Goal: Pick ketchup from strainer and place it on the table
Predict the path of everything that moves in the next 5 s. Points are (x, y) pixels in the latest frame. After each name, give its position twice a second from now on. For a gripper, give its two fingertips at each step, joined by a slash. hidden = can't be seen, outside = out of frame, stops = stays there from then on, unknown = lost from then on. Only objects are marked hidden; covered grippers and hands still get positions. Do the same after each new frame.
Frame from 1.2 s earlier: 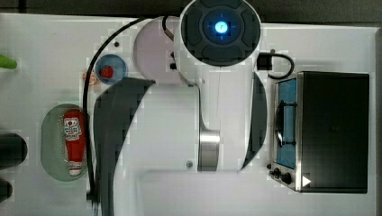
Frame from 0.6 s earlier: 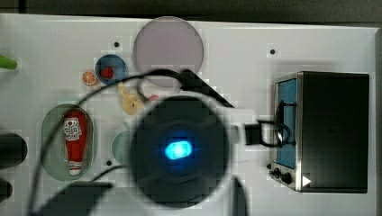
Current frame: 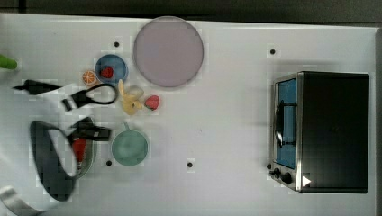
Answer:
red ketchup bottle: (75, 139) (75, 139) (75, 139) (75, 139) (75, 138) (75, 136) (76, 128) (76, 118) hidden (226, 111) (208, 120)
gripper: (103, 132)/(69, 124) (62, 137)/(28, 136) (72, 134)/(41, 133) (84, 146)/(57, 144) (88, 141)/(68, 140) (87, 142)/(68, 141) (82, 141)/(61, 138) (101, 106)/(78, 99) (197, 97)/(180, 84) (232, 127)/(218, 114) (215, 129)/(197, 116)

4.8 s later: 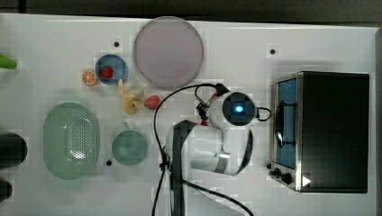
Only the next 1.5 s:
red ketchup bottle: (214, 119) (201, 123) stops
gripper: (220, 128)/(206, 116) (211, 136)/(191, 123) (217, 119)/(193, 103) (230, 108)/(199, 78)

